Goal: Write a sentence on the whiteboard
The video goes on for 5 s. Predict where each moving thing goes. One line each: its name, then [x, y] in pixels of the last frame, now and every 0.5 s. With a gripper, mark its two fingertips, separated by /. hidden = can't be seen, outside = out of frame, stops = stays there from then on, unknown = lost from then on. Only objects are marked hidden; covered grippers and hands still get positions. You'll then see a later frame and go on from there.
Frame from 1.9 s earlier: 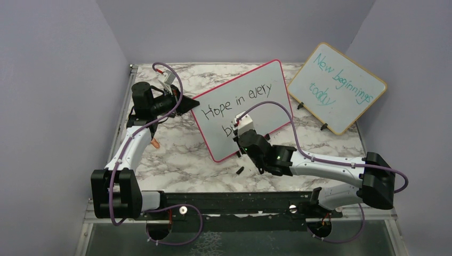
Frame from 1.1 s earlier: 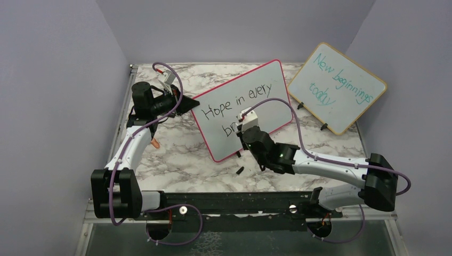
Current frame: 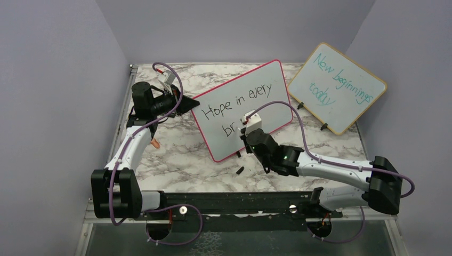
white marker pen: [243, 135] [244, 134] [244, 133] [245, 132] [245, 131] [244, 130] [243, 132] [244, 134] [244, 135] [248, 134] [252, 130]
robot's right gripper: [244, 135]/[246, 134] [244, 133]/[246, 132] [246, 132]/[248, 132] [246, 131]/[248, 131] [245, 130]/[248, 129] [243, 130]/[245, 129] [242, 131]/[244, 130] [244, 134]/[246, 133] [245, 135]/[247, 134] [249, 134]/[251, 133] [252, 128]/[255, 127]

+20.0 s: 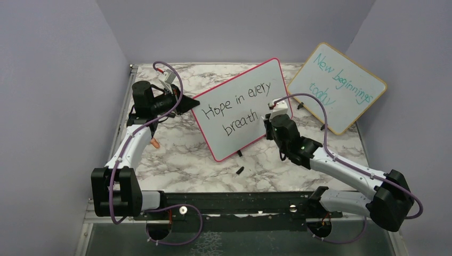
white marker pen: [266, 120] [265, 120] [273, 121] [283, 120] [292, 121] [293, 124] [289, 128] stops
robot's left gripper: [198, 101]/[198, 101] [198, 101]/[198, 101] [198, 101]/[198, 101] [192, 101]/[196, 103] [187, 111]/[202, 119] [207, 145]/[220, 150] [223, 163]/[238, 171] [229, 161]/[245, 168] [231, 165]/[247, 175] [231, 167]/[247, 178] [233, 158]/[249, 172]
robot's right gripper: [266, 123]/[269, 122] [265, 121]/[268, 121] [274, 121]/[276, 120] [284, 119]/[286, 118] [293, 121]/[295, 120] [293, 124]/[295, 124] [289, 127]/[291, 127] stops

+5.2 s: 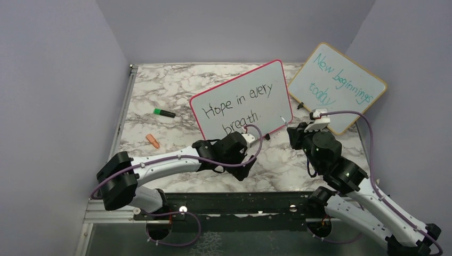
white marker pen: [290, 128] [290, 128] [290, 128] [290, 128] [287, 129] [276, 133] [262, 140] [255, 145] stops
robot's left gripper: [233, 162]/[247, 175] [233, 168]/[242, 175] [237, 171]/[240, 175] [240, 171]/[240, 172] [237, 162]/[237, 162] [232, 144]/[232, 144] [229, 141]/[229, 141] [231, 142]/[231, 142] stops
robot's right gripper: [289, 127]/[292, 127] [289, 127]/[292, 127] [289, 127]/[291, 127] [289, 128]/[291, 127] [288, 128]/[291, 128] [278, 130]/[280, 130] [258, 142]/[260, 140] [255, 144]/[257, 142] stops

